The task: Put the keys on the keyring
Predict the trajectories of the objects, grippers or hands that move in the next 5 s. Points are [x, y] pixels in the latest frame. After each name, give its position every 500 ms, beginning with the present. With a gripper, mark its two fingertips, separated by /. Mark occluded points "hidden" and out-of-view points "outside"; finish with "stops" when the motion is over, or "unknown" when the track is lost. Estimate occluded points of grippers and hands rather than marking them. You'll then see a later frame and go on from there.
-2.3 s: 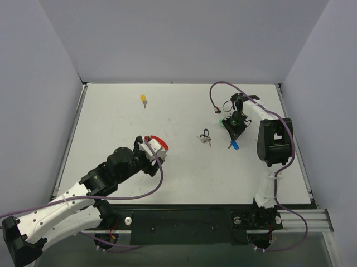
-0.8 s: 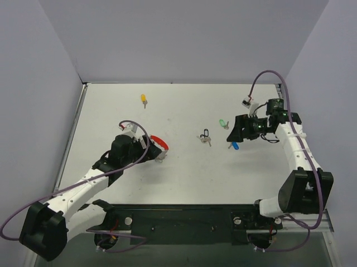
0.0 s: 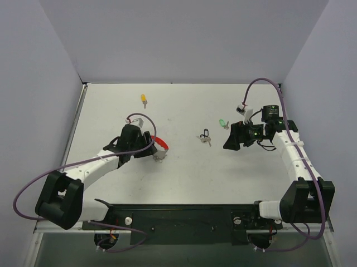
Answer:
red-handled metal keyring holder: [157, 149] [157, 149] [157, 149] [157, 149] [157, 149] [157, 149] [157, 148] [159, 147] [173, 157] [188, 166] [193, 170]
robot's left gripper: [147, 152]/[156, 151] [155, 151]/[163, 152] [151, 153]/[157, 155] [160, 153]/[164, 154] [165, 154]/[170, 156] [165, 154]/[168, 157] [164, 155]/[166, 157] [166, 155]/[166, 155] [175, 146]/[175, 146] [182, 152]/[182, 152] [187, 157]/[187, 157]
robot's right gripper: [224, 147]/[234, 142] [223, 148]/[233, 142] [223, 149]/[232, 143] [223, 149]/[232, 143] [223, 149]/[232, 143] [223, 150]/[232, 144] [223, 150]/[232, 144] [223, 151]/[232, 145] [214, 171]/[214, 155] [204, 168]/[200, 155] [202, 167]/[199, 155]

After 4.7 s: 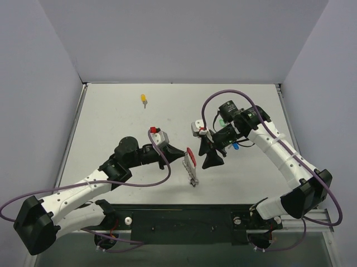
red-handled metal keyring holder: [190, 166] [195, 174] [195, 174] [190, 166] [189, 168] [193, 177] [195, 184] [197, 185] [196, 172] [197, 180] [199, 189]
robot's left gripper: [185, 153]/[185, 153] [190, 159]/[190, 159] [192, 162]/[192, 162] [192, 162]/[192, 162] [192, 162]/[192, 162] [192, 163]/[192, 163] [184, 159]/[186, 163] [188, 167]/[189, 173] [194, 177]/[194, 181] [195, 173]/[196, 178] [196, 173]/[196, 177]
robot's right gripper: [203, 167]/[199, 156] [200, 167]/[197, 155] [197, 164]/[196, 159] [195, 165]/[194, 162] [194, 165]/[193, 162] [194, 165]/[193, 163] [197, 169]/[196, 168] [199, 174]/[198, 173] stops

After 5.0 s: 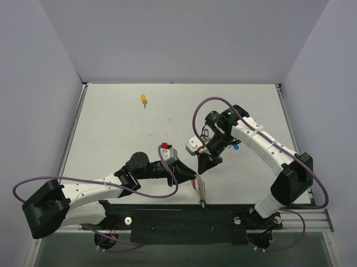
red-handled metal keyring holder: [199, 189] [196, 180] [198, 183] [199, 183] [196, 177] [195, 174] [197, 179] [196, 179] [189, 176] [191, 172] [191, 173]
robot's left gripper: [196, 173]/[196, 176] [196, 171]/[196, 174] [196, 169]/[196, 172] [195, 168]/[196, 171] [198, 167]/[198, 169] [196, 169]/[197, 170] [195, 167]/[196, 169] [196, 167]/[196, 167] [188, 165]/[188, 165] [187, 162]/[187, 162] [190, 164]/[190, 164]
robot's right gripper: [199, 174]/[198, 172] [200, 173]/[198, 172] [200, 173]/[199, 171] [199, 171]/[198, 170] [199, 170]/[198, 169] [199, 169]/[198, 168] [198, 169]/[197, 168] [198, 169]/[197, 167] [200, 172]/[195, 163] stops

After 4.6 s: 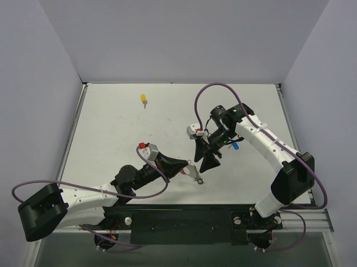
red-handled metal keyring holder: [191, 172] [191, 173] [192, 174] [192, 174] [195, 170] [198, 169] [198, 173] [196, 173] [195, 172] [195, 172] [194, 169]
robot's left gripper: [188, 162]/[188, 162] [190, 165]/[190, 165] [193, 164]/[193, 164] [193, 164]/[193, 164] [188, 161]/[192, 167] [187, 157]/[192, 167] [193, 157]/[197, 166] [198, 158]/[200, 163] [201, 160]/[201, 160] [196, 161]/[196, 161] [193, 158]/[193, 158]
robot's right gripper: [200, 171]/[195, 162] [199, 169]/[195, 163] [197, 168]/[194, 163] [195, 167]/[195, 165] [197, 165]/[197, 164] [202, 161]/[202, 160] [203, 163]/[202, 161] [202, 163]/[202, 162] [203, 164]/[203, 162] [203, 165]/[202, 158] [202, 168]/[199, 161]

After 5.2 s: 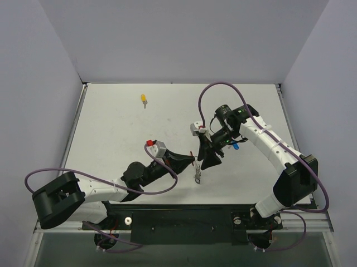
robot's left gripper: [194, 158]/[194, 158] [196, 159]/[196, 159] [197, 161]/[197, 161] [197, 161]/[197, 161] [187, 155]/[191, 162] [191, 159]/[195, 168] [197, 156]/[200, 162] [199, 158]/[200, 161] [201, 162]/[201, 163] [201, 163]/[201, 163] [194, 164]/[194, 164]
robot's right gripper: [201, 168]/[198, 160] [200, 166]/[198, 161] [200, 165]/[199, 162] [200, 164]/[199, 163] [201, 163]/[200, 162] [203, 162]/[203, 161] [204, 163]/[204, 161] [204, 163]/[204, 162] [204, 164]/[203, 163] [204, 165]/[204, 163] [209, 160]/[208, 150]

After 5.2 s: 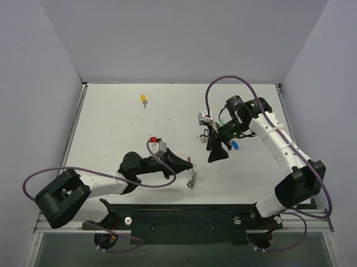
red-handled metal keyring holder: [191, 172] [191, 176] [185, 171] [177, 165] [170, 162] stops
robot's left gripper: [192, 165]/[192, 165] [190, 168]/[190, 168] [190, 168]/[190, 168] [181, 156]/[181, 156] [169, 153]/[169, 153] stops
robot's right gripper: [209, 161]/[207, 150] [208, 162]/[206, 151] [209, 162]/[206, 151] [220, 150]/[223, 141] [238, 138]/[246, 135] [232, 137]/[238, 134] [233, 139]/[237, 137] [232, 140]/[235, 139] stops

